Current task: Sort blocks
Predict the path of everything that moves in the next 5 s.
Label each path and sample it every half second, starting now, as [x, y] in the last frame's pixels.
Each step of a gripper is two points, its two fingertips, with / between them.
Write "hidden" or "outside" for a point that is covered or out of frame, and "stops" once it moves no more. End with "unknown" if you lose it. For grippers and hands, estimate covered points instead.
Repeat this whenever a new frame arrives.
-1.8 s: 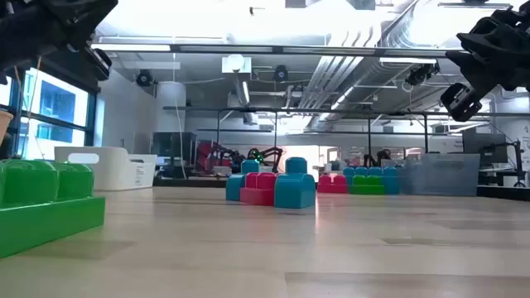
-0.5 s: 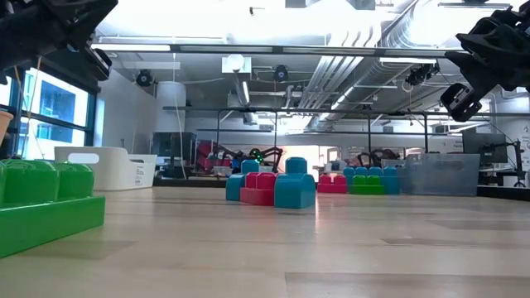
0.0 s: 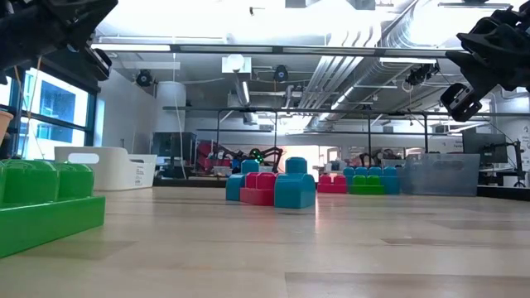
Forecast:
red block: hidden hidden hidden hidden hidden hidden hidden hidden [527, 201] [497, 201] [484, 201]
robot's right gripper: [452, 57]/[452, 57] [452, 57]/[452, 57] [452, 57]/[452, 57] [428, 47]/[428, 47] outside [502, 25]/[502, 25] outside outside outside [476, 124]/[476, 124] [497, 151]/[465, 156]

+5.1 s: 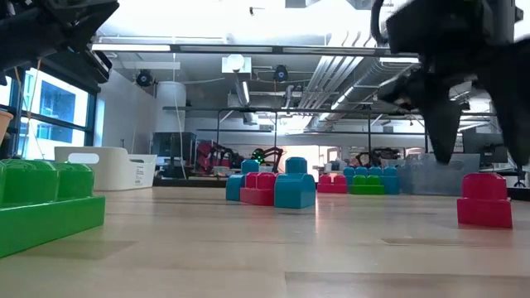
red block: [484, 201] [448, 141] [412, 81] [425, 108] [435, 163] [431, 185] stops
red block: [332, 185] [332, 185] [332, 185] [332, 185] [332, 185] [332, 185] [332, 185] [332, 185] [332, 185] [336, 184] [322, 129]
robot's left gripper: [117, 5]/[117, 5] [117, 5]/[117, 5] [117, 5]/[117, 5] [117, 5]/[117, 5] [117, 5]/[117, 5] [117, 5]/[117, 5] [127, 14]/[127, 14] [181, 2]/[181, 2] [212, 43]/[216, 34] [214, 65]/[220, 56] [203, 2]/outside
robot's right gripper: [499, 168]/[453, 170] [496, 235]/[457, 228] [405, 89]/[405, 89] [424, 111]/[425, 111] [418, 132]/[430, 131] [366, 67]/[374, 82] [336, 33]/[343, 53] [305, 112]/[315, 120] [324, 170]/[328, 168] [331, 192]/[335, 189] [315, 140]/[315, 140]

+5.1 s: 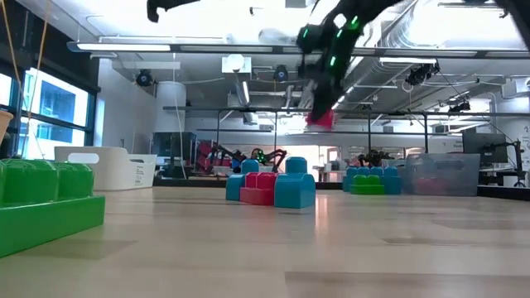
red block: [320, 118] [400, 126] [417, 171] [412, 185] stops
red block: hidden hidden hidden hidden hidden hidden [296, 148] [381, 133] [422, 168] [428, 181] [428, 184]
robot's left gripper: outside [229, 19]/[232, 8] [230, 13]/[233, 1] [225, 26]/[228, 14] [223, 35]/[226, 24] [223, 36]/[226, 25] [223, 36]/[226, 24] [222, 38]/[225, 28] [221, 41]/[224, 31] [219, 45]/[223, 35] [218, 47]/[222, 38]
robot's right gripper: [317, 120]/[317, 120] [404, 122]/[404, 122] [410, 140]/[421, 138] [350, 104]/[362, 117] [303, 144]/[315, 153] [286, 190]/[301, 191] [298, 178]/[299, 178] [386, 125]/[387, 125] [428, 158]/[435, 158] [368, 125]/[383, 137] [308, 114]/[323, 133]

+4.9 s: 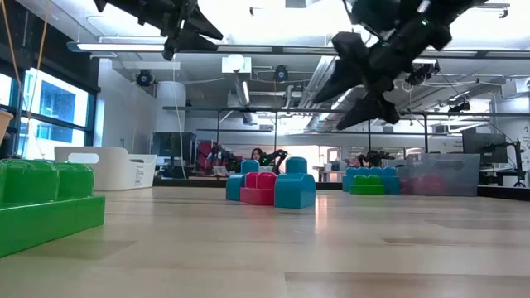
red block: [259, 190] [260, 189] [261, 189] [312, 108] [395, 109] [436, 149] [448, 180] [450, 186] stops
blue single-stud block: [245, 182] [245, 182] [245, 182] [229, 182] [222, 181] stops
blue single-stud block: [295, 185] [295, 185] [298, 185] [316, 185] [323, 185] stops
robot's left gripper: [218, 47]/[222, 38] [220, 43]/[222, 34] [221, 40]/[223, 31] [222, 38]/[224, 28] [221, 40]/[224, 30] [221, 41]/[224, 31] [220, 44]/[224, 34] [224, 55]/[228, 46] [217, 95]/[224, 88] [213, 151]/[224, 148] [212, 160]/[224, 157]
robot's right gripper: [322, 111]/[335, 130] [254, 145]/[279, 154] [252, 206]/[279, 205] [309, 105]/[310, 105] [417, 114]/[417, 114] [432, 146]/[440, 145] [391, 125]/[407, 127] [330, 71]/[339, 89] [320, 56]/[328, 76] [330, 72]/[339, 88] [330, 74]/[339, 88]

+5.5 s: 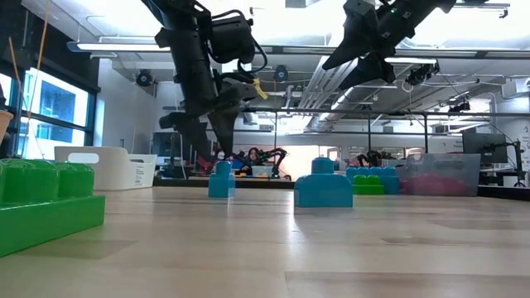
robot's left gripper: [210, 161]/[228, 156] [218, 159]/[239, 152] [205, 184]/[228, 181] [209, 193]/[229, 192] [217, 185]/[226, 184] [129, 112]/[138, 115] [103, 133]/[117, 136] [157, 128]/[173, 122] [259, 118]/[261, 104] [316, 161]/[323, 156] [316, 177]/[327, 172]
robot's right gripper: [330, 74]/[339, 89] [330, 75]/[339, 89] [330, 75]/[340, 89] [330, 75]/[340, 89] [330, 76]/[340, 90] [330, 76]/[340, 90] [330, 77]/[341, 91] [330, 77]/[341, 91] [324, 38]/[332, 57] [332, 52]/[341, 69] [332, 53]/[341, 69]

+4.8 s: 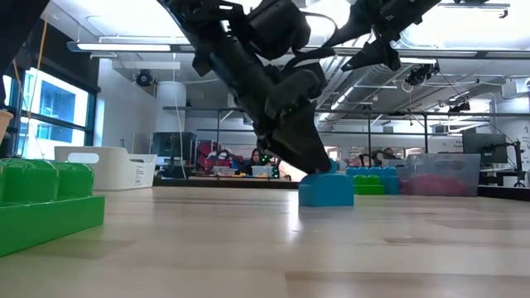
blue single-stud block: [326, 185] [329, 185] [324, 181] [282, 154] [169, 125] hidden hidden hidden hidden hidden hidden
robot's left gripper: [317, 174]/[326, 169] [310, 178]/[324, 174] [311, 199]/[322, 200] [269, 163]/[273, 163] [145, 129]/[152, 129] [104, 130]/[121, 132] [191, 75]/[200, 57] [206, 66]/[214, 47] [208, 67]/[215, 49] [208, 67]/[215, 48] [218, 39]/[222, 20]
robot's right gripper: [332, 52]/[341, 69] [332, 53]/[341, 70] [332, 53]/[341, 70] [331, 51]/[340, 67] [330, 51]/[339, 67] [327, 47]/[336, 64] [395, 49]/[403, 78] outside outside outside [438, 92]/[439, 92]

